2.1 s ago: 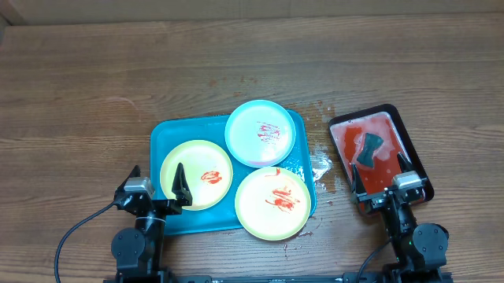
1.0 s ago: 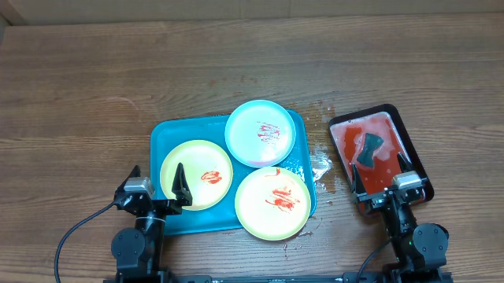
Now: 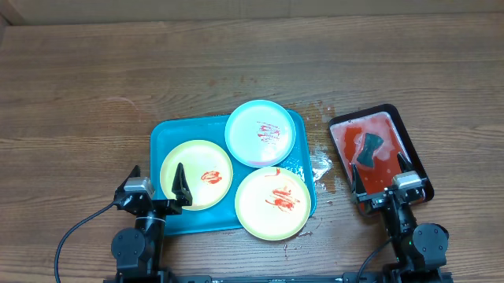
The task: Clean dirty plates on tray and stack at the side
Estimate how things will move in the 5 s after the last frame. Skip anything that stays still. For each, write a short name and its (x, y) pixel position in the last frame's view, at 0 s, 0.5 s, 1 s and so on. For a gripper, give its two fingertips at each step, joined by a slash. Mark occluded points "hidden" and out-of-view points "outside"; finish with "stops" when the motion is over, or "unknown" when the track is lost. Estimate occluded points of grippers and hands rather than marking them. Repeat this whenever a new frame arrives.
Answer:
robot's left gripper: (139, 168)/(179, 165) (139, 168)/(179, 165) (139, 168)/(179, 165) (139, 168)/(178, 165) (136, 169)/(175, 164) (125, 178)/(166, 168) (127, 166)/(167, 154) (146, 174)/(181, 163) (160, 163)/(193, 154) (160, 165)/(194, 156) (158, 172)/(191, 160)
robot's right gripper: (354, 164)/(397, 154) (345, 170)/(386, 154) (340, 160)/(379, 141) (322, 150)/(352, 143) (317, 156)/(346, 155) (316, 154)/(344, 153) (316, 157)/(345, 156) stops

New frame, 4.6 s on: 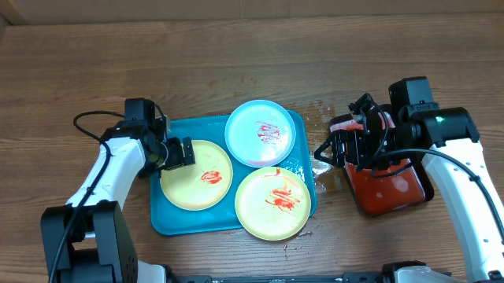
robot's left gripper: (158, 168)/(191, 158) (159, 172)/(192, 160) (160, 169)/(193, 157) (163, 166)/(190, 156) (156, 175)/(179, 168) (156, 178)/(178, 171) (164, 182)/(172, 180) (169, 180)/(169, 179) stops
robot's right gripper: (316, 157)/(345, 158) (316, 157)/(345, 158) (316, 157)/(345, 158) (316, 157)/(345, 158) (316, 157)/(345, 158) (316, 157)/(345, 158) (316, 157)/(345, 158) (316, 156)/(345, 157) (341, 149)/(377, 163) (342, 132)/(372, 146) (360, 144)/(382, 158)

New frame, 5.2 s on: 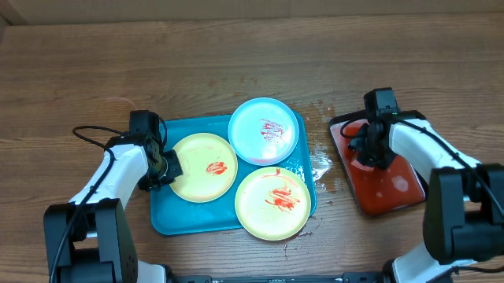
pink and green sponge: (369, 150) (369, 150) (369, 150) (367, 150) (365, 149) hidden hidden (447, 101) stops
robot's right gripper: (359, 148)/(376, 159) (360, 146)/(382, 159) (362, 140)/(380, 151) (364, 147)/(372, 151) (368, 148)/(368, 148) (388, 131)/(388, 131) (425, 117)/(425, 117) (438, 105)/(438, 105) stops

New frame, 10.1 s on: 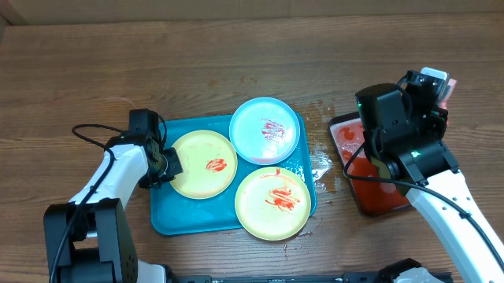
light blue plate: (265, 131) (265, 131) (265, 131) (265, 131) (268, 130) (274, 127) stops
pink and green sponge: (444, 101) hidden hidden (346, 148) (255, 150) (227, 160) (213, 182) hidden hidden (220, 168) (200, 170)
robot's left gripper: (169, 176)/(169, 176) (169, 175)/(169, 175) (169, 175)/(169, 175) (169, 175)/(169, 175) (174, 168)/(174, 168) stops
robot's right gripper: (433, 106)/(433, 106) (386, 136)/(386, 136) (367, 147)/(367, 147) (348, 146)/(348, 146) (252, 150)/(252, 150) (228, 154)/(228, 154) (220, 173)/(220, 173) (226, 155)/(226, 155) (239, 144)/(239, 144) (222, 167)/(222, 167) (195, 172)/(195, 172)

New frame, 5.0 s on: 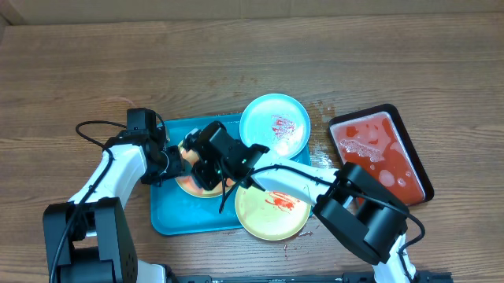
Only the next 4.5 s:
yellow plate with small red stain: (207, 164) (211, 162) (211, 162) (212, 162) (212, 162) (212, 165) (211, 165) (211, 161) (211, 156) (212, 151)
pink and green sponge: (200, 170) (224, 140) hidden hidden hidden hidden (204, 178) (237, 156) (279, 129) (321, 102)
robot's left gripper: (175, 171)/(176, 171) (177, 170)/(177, 170) (178, 171)/(179, 171) (178, 170)/(178, 170) (178, 169)/(178, 169) (178, 169)/(178, 169) (178, 169)/(178, 169) (178, 168)/(178, 168) (181, 166)/(181, 166) (175, 158)/(176, 157)
robot's right gripper: (195, 172)/(195, 172) (232, 138)/(232, 138) (230, 163)/(230, 163) (198, 153)/(198, 153) (234, 139)/(234, 139) (237, 162)/(237, 162) (208, 188)/(208, 187) (236, 126)/(236, 126) (270, 102)/(270, 102) (326, 90)/(326, 90)

